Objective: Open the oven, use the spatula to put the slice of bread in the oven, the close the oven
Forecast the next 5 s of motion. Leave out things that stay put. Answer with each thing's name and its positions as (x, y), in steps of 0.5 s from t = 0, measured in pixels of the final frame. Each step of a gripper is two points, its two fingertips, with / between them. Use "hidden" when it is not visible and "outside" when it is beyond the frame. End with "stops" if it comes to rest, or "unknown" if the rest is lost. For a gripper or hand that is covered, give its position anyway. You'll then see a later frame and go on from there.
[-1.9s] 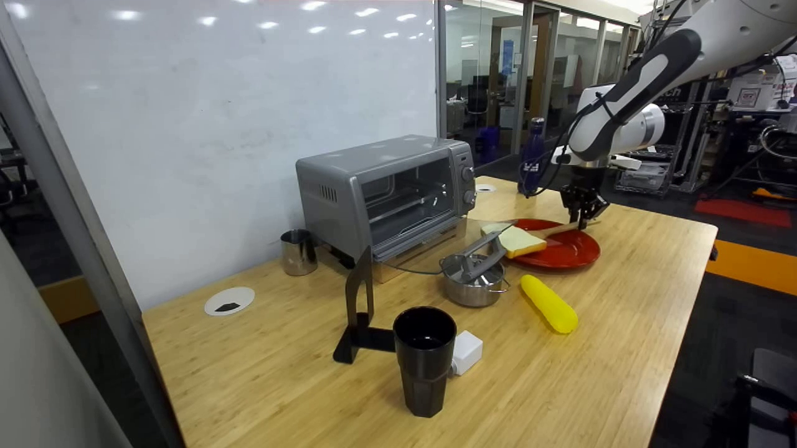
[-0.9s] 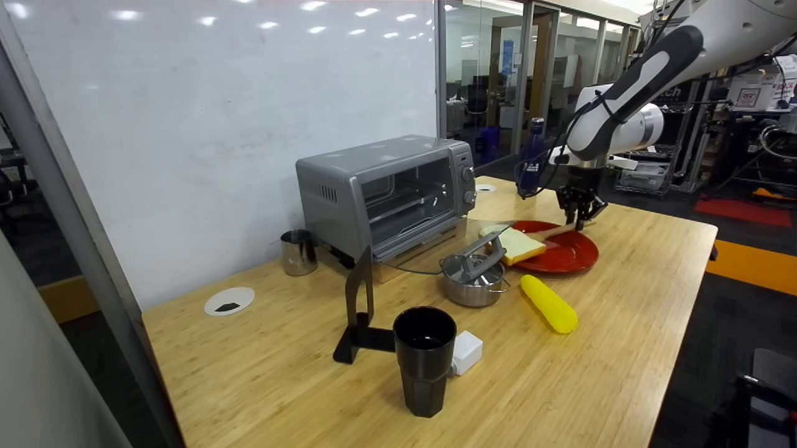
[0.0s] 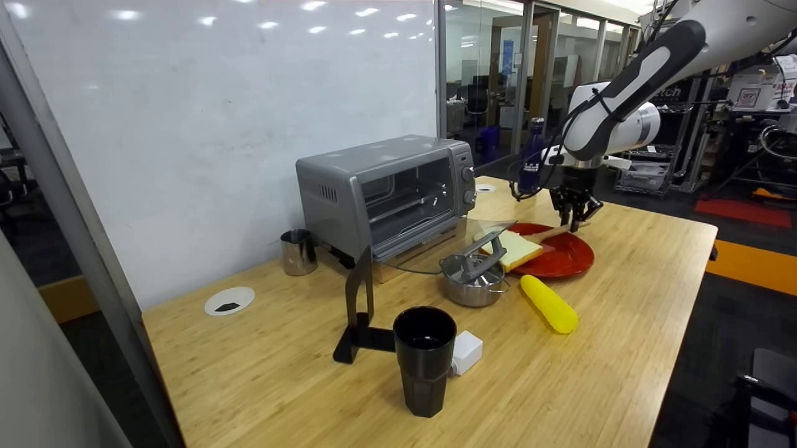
slice of bread: (508, 248) (512, 249) (515, 255) (517, 260) (517, 261) (516, 259) (524, 258) (535, 253) (550, 246) (575, 248) (576, 235)
wooden spatula: (539, 238) (542, 236) (545, 240) (544, 244) (542, 246) (543, 245) (550, 246) (562, 244) (577, 239) (598, 239) (599, 228)
gripper: (565, 226)/(573, 230) (567, 222)/(576, 225) (569, 226)/(578, 229) (563, 230)/(573, 233) (559, 232)/(569, 235) (558, 233)/(567, 237) (566, 234)/(575, 239) (578, 234)/(587, 238) (591, 229)/(601, 233) (609, 230)/(620, 234) (619, 224)/(631, 228)

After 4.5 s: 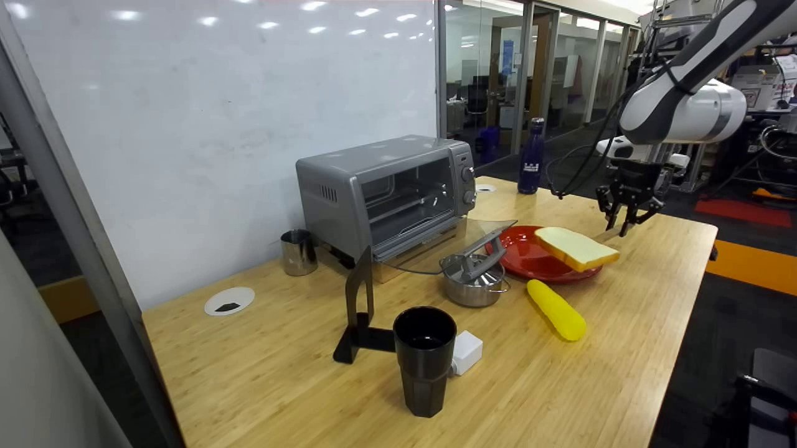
slice of bread: (577, 248) (576, 234) (575, 221) (566, 204) (522, 182) (497, 179) (482, 178) (474, 179) (473, 179) (467, 183) (454, 187)
wooden spatula: (599, 239) (599, 227) (599, 215) (592, 201) (563, 187) (547, 187) (534, 187) (526, 187) (526, 188) (518, 189) (506, 190)
gripper: (610, 230)/(621, 234) (620, 223)/(632, 227) (615, 211)/(628, 214) (605, 198)/(617, 202) (590, 187)/(599, 191) (576, 190)/(583, 194) (561, 190)/(567, 193) (555, 191)/(562, 194) (555, 191)/(562, 194) (552, 191)/(558, 195) (536, 192)/(543, 196)

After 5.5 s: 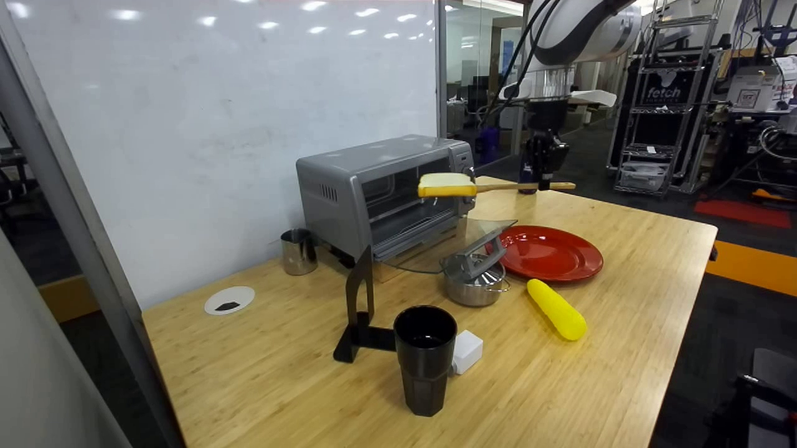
slice of bread: (446, 185) (437, 185) (425, 183) (421, 183) (420, 182) (421, 170) (427, 179) (425, 182) (420, 182) (415, 182) (404, 178)
wooden spatula: (502, 187) (494, 186) (482, 182) (477, 180) (477, 179) (476, 172) (481, 179) (478, 180) (472, 180) (467, 179) (454, 175)
gripper: (537, 187)/(543, 190) (530, 186)/(536, 188) (519, 181)/(525, 182) (515, 179)/(520, 180) (516, 177)/(522, 177) (518, 172)/(524, 169) (521, 176)/(527, 173) (526, 186)/(531, 183) (523, 184)/(527, 181) (507, 180)/(510, 180) (493, 175)/(495, 176)

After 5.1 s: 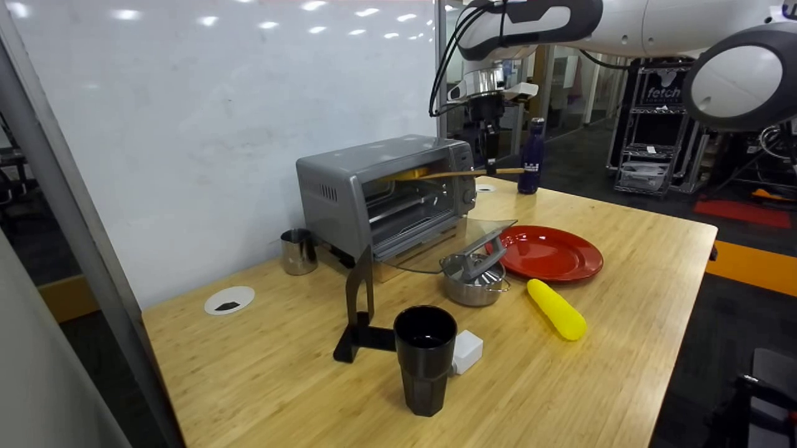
slice of bread: (401, 177) (389, 177) (381, 177) (379, 184) (380, 203) (382, 205) (384, 206) (386, 207) (384, 210) (382, 212) (382, 217)
wooden spatula: (451, 174) (440, 173) (432, 171) (428, 167) (430, 168) (435, 161) (439, 159) (441, 158) (441, 159) (440, 159) (450, 152)
gripper: (490, 174)/(492, 175) (477, 172)/(478, 174) (468, 168)/(469, 170) (456, 156)/(458, 159) (453, 143)/(455, 147) (457, 133)/(459, 136) (461, 132)/(463, 135) (463, 131)/(465, 133) (457, 130)/(459, 132) (454, 130)/(458, 132) (467, 123)/(472, 124)

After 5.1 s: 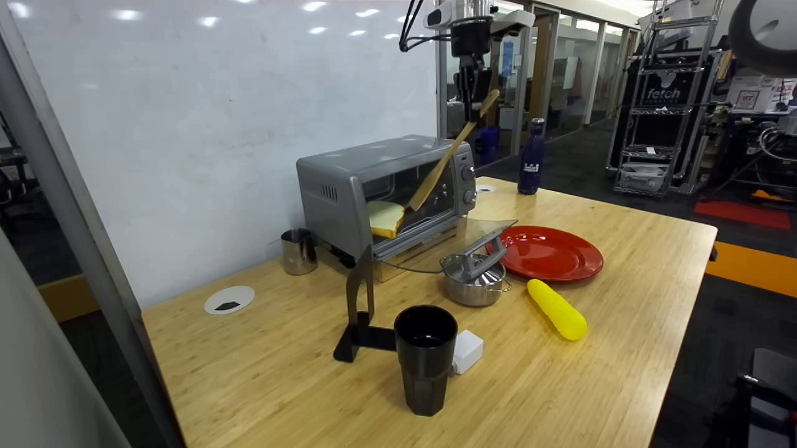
wooden spatula: (452, 151) (462, 139) (467, 128) (467, 120) (467, 112) (469, 109) (474, 116) (479, 123) (495, 127) (509, 129) (515, 133)
gripper: (469, 121)/(474, 122) (479, 109)/(484, 109) (484, 99)/(490, 100) (488, 96)/(494, 97) (488, 96)/(494, 96) (488, 62)/(494, 61) (492, 61)/(500, 60) (494, 89)/(502, 88) (519, 90)/(528, 90) (531, 93)/(540, 92) (532, 95)/(541, 95)

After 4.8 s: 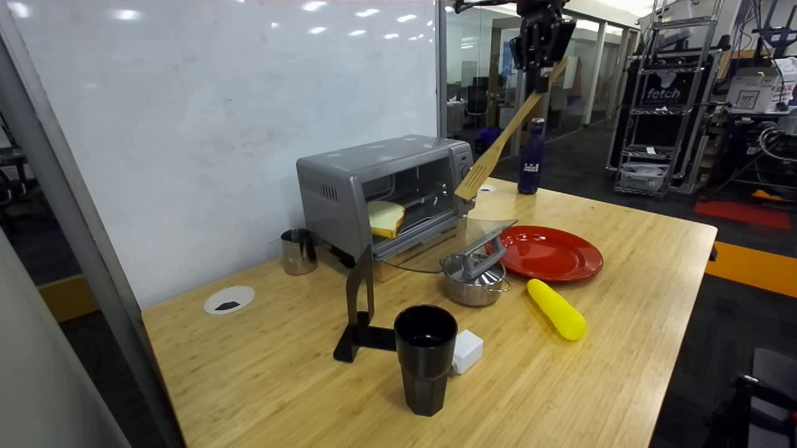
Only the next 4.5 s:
wooden spatula: (509, 131) (527, 135) (594, 129) (638, 143) (659, 161) (666, 172) (665, 174) (661, 181) (649, 202) (641, 217)
gripper: (531, 94)/(540, 93) (546, 100)/(556, 99) (615, 91)/(629, 89) (661, 112)/(676, 111) (681, 126)/(698, 125) (674, 141)/(691, 139) (673, 140)/(690, 138) (673, 140)/(690, 139) (670, 161)/(685, 160) (655, 196)/(668, 197)

